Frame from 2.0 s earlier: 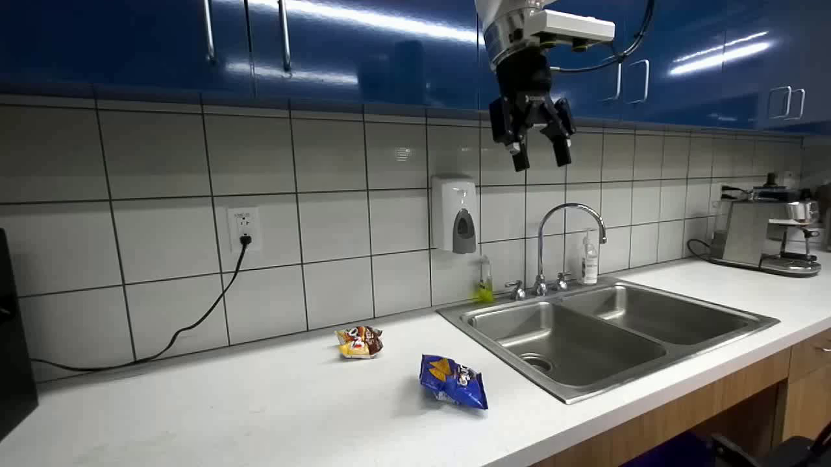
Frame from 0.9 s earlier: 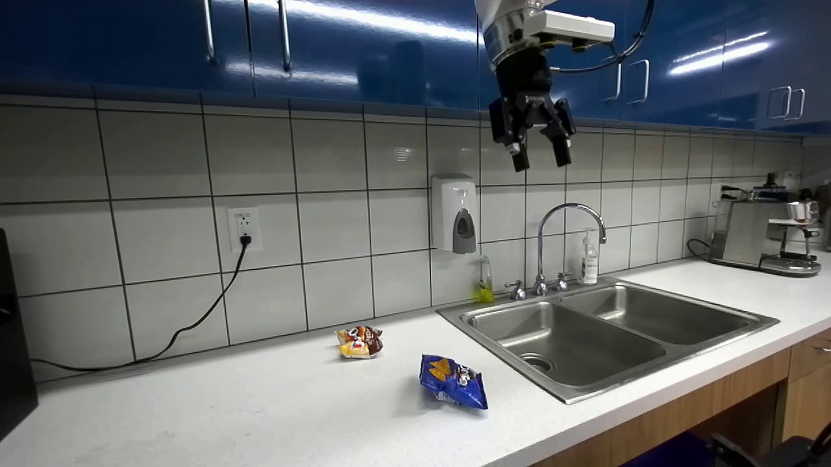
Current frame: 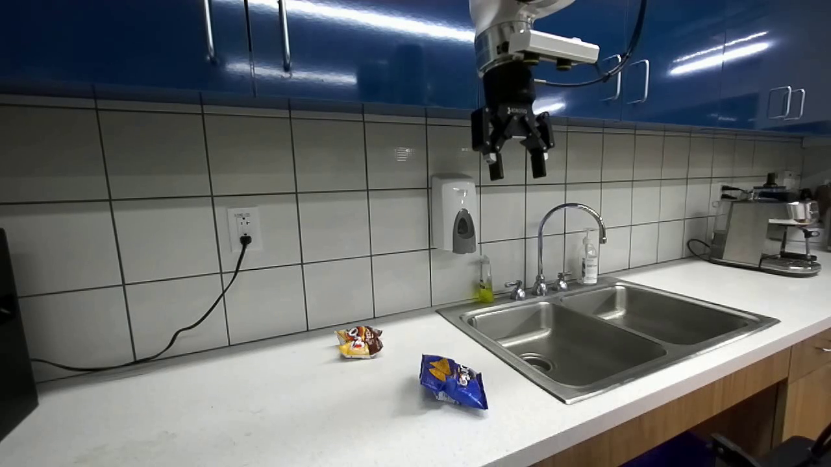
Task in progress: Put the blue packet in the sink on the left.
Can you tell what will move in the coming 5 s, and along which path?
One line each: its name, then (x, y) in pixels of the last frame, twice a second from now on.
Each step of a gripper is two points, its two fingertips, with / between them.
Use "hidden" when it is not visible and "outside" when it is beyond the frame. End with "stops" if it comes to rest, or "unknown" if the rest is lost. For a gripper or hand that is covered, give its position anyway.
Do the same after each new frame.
gripper: (537, 177)/(500, 180) (541, 191)/(504, 195) (525, 221)/(489, 226) (521, 250)/(486, 258) (516, 280)/(481, 290) (500, 309)/(466, 320) (482, 327)/(448, 338) (479, 331)/(445, 342) (480, 334)/(446, 344) (479, 345)/(445, 356) (471, 357)/(436, 368)

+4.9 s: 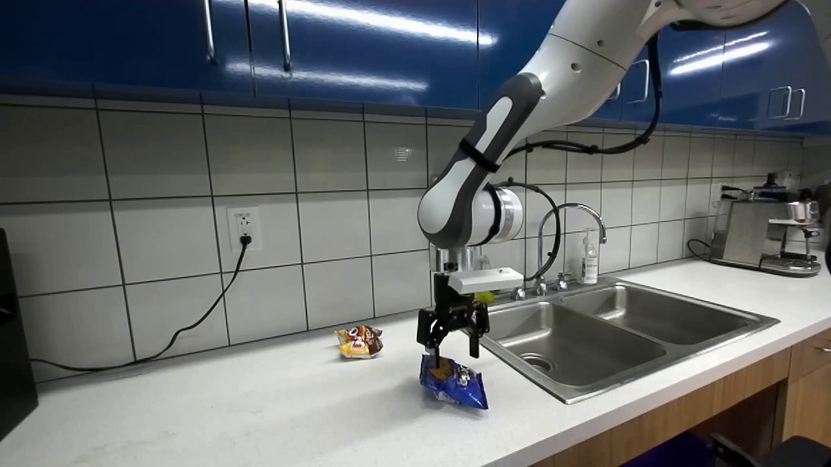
blue snack packet: (453, 383) (452, 383) (451, 383) (445, 385) (442, 385) (440, 381) (440, 370) (444, 356) (467, 344) (510, 338) (552, 338)
gripper: (472, 356)/(437, 366) (466, 365)/(431, 375) (460, 369)/(426, 379) (455, 376)/(430, 384) (445, 376)/(440, 378) (442, 373)/(441, 373) (437, 360)/(436, 360) (439, 344)/(438, 344) (465, 334)/(465, 334) (510, 329)/(509, 329) (553, 331)/(552, 331)

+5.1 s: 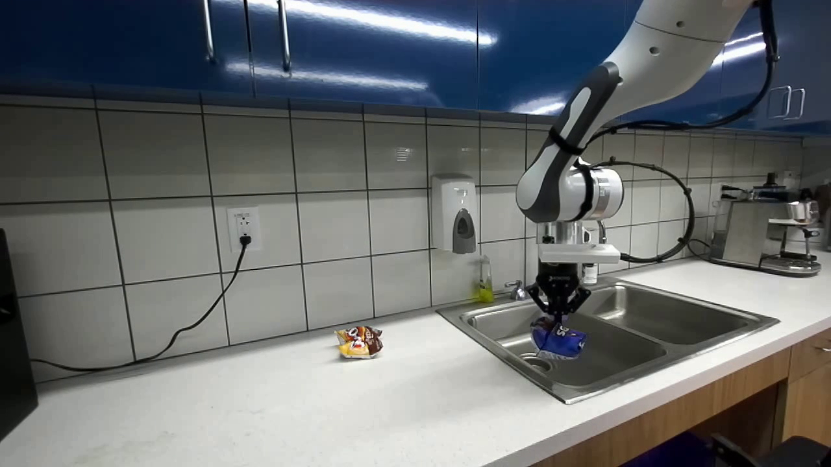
blue snack packet: (557, 339) (570, 340) (571, 340) (570, 341) (565, 344) (567, 353) (569, 355) (565, 362) (562, 368) (559, 372) (554, 371)
gripper: (557, 331)/(556, 331) (569, 331)/(569, 331) (570, 331)/(569, 331) (570, 332)/(569, 332) (564, 337)/(563, 337) (567, 346)/(567, 346) (568, 350)/(567, 349) (563, 353)/(563, 353) (562, 362)/(561, 362) (558, 369)/(558, 369) (564, 369)/(550, 369)

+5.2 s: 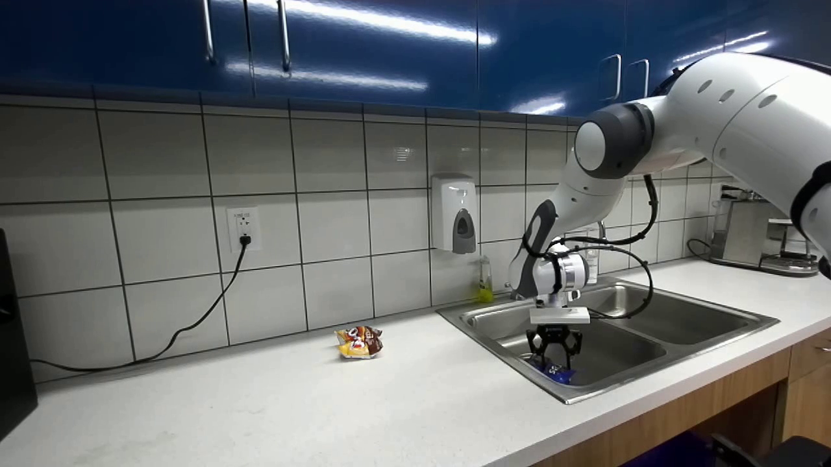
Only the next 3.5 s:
gripper: (568, 368)/(546, 368) (571, 356)/(537, 357) (569, 342)/(535, 342) (571, 328)/(536, 330) (581, 328)/(545, 332) (594, 333)/(557, 341) (599, 335)/(563, 346) (602, 335)/(565, 347)

